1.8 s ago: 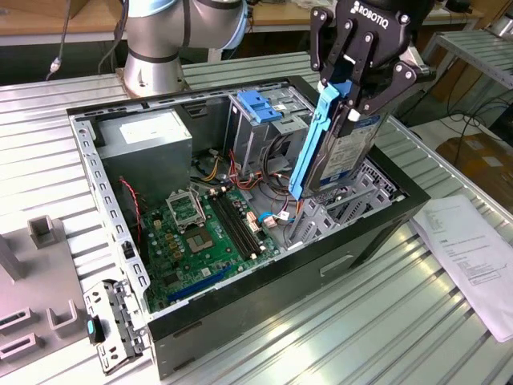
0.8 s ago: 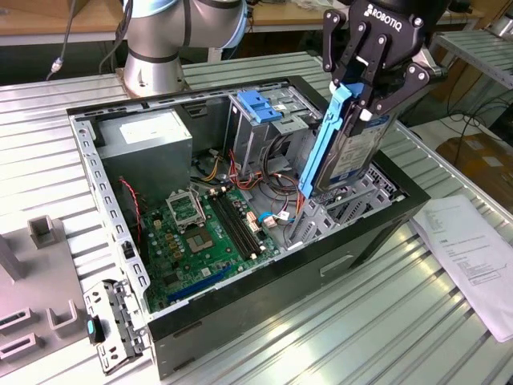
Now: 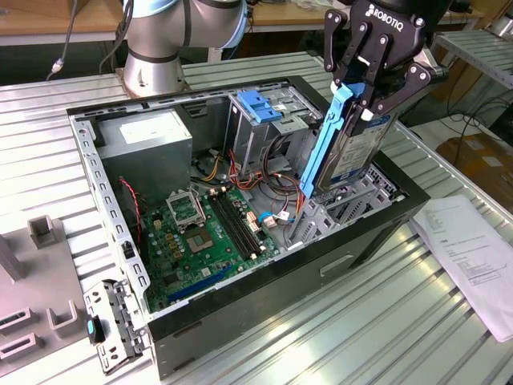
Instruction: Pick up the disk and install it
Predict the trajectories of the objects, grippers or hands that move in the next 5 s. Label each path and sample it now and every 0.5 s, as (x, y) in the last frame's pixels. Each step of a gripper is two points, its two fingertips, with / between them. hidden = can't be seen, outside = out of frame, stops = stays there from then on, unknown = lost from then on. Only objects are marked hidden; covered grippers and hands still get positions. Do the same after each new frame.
hard disk in blue caddy: (355, 136) (359, 137) (362, 138) (365, 138) (369, 139) (366, 142) (365, 145) (364, 146) stops
gripper: (338, 117)/(354, 131) (340, 117)/(356, 131) (349, 117)/(365, 131) (355, 117)/(370, 131) (355, 120)/(370, 133) (353, 123)/(368, 137) (352, 126)/(367, 139) (351, 128)/(366, 141) stops

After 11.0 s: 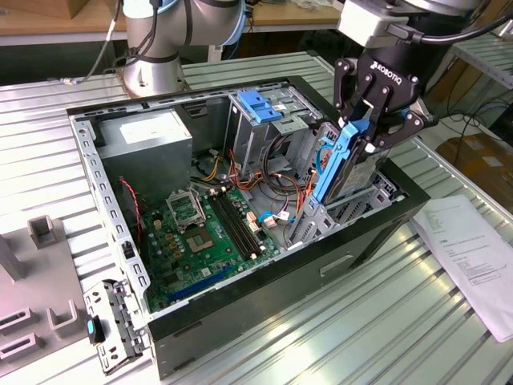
hard disk in blue caddy: (358, 162) (356, 165) (354, 168) (353, 171) (351, 174) (350, 176) (348, 179) (340, 194) (329, 214) stops
gripper: (346, 145)/(359, 158) (344, 148)/(358, 162) (342, 152)/(355, 166) (340, 156)/(354, 169) (339, 159)/(352, 172) (337, 163)/(350, 176) (337, 164)/(349, 177) (336, 164)/(349, 178) (335, 162)/(351, 179) (339, 167)/(347, 175) (343, 171)/(343, 171)

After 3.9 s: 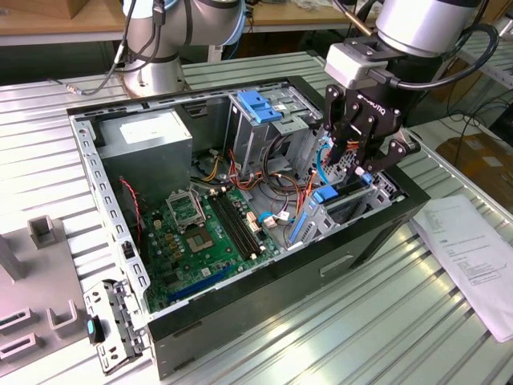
gripper: (335, 162)/(351, 179) (338, 166)/(348, 177) (343, 171)/(343, 171) (343, 171)/(343, 171) (343, 171)/(343, 171) (343, 171)/(343, 171) (344, 170)/(344, 171) (349, 169)/(349, 169) (356, 166)/(356, 166) (362, 163)/(362, 163) (372, 159)/(372, 159)

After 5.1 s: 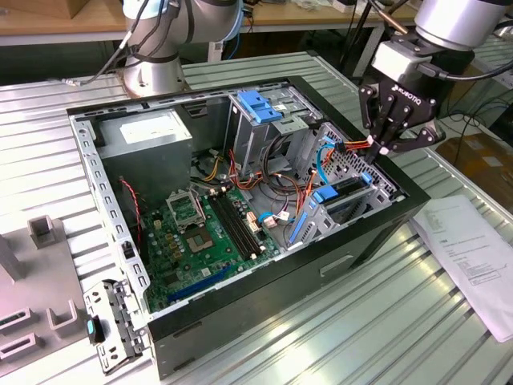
gripper: (373, 158)/(373, 158) (377, 154)/(377, 155) (379, 151)/(379, 151) (380, 147)/(380, 147) (379, 143)/(379, 143) (380, 143)/(380, 143) (379, 141)/(379, 141) (376, 136)/(376, 137) (372, 134)/(381, 139) stops

